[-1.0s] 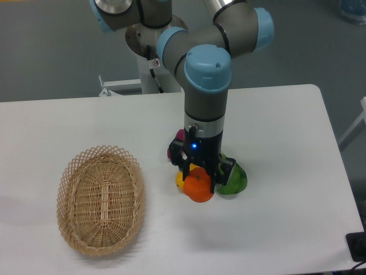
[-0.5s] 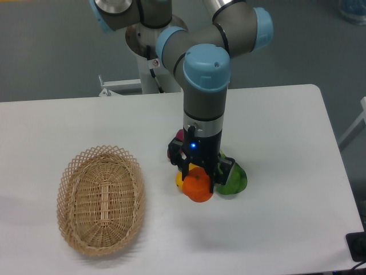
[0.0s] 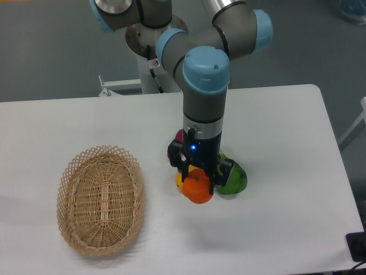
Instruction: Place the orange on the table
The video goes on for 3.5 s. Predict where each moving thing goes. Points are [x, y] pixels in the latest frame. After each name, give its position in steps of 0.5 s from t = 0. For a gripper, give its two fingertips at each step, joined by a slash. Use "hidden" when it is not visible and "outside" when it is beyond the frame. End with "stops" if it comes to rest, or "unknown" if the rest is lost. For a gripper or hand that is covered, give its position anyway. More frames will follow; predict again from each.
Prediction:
orange: [197, 187] [201, 204] [199, 217] [189, 218] [187, 221] stops
gripper: [209, 192]/[186, 182] [213, 208]/[190, 200] [211, 220]/[190, 214] [200, 219]/[178, 212] [199, 219]/[174, 211] [206, 219]/[174, 208] [221, 219]/[186, 209] [239, 205]/[204, 192]

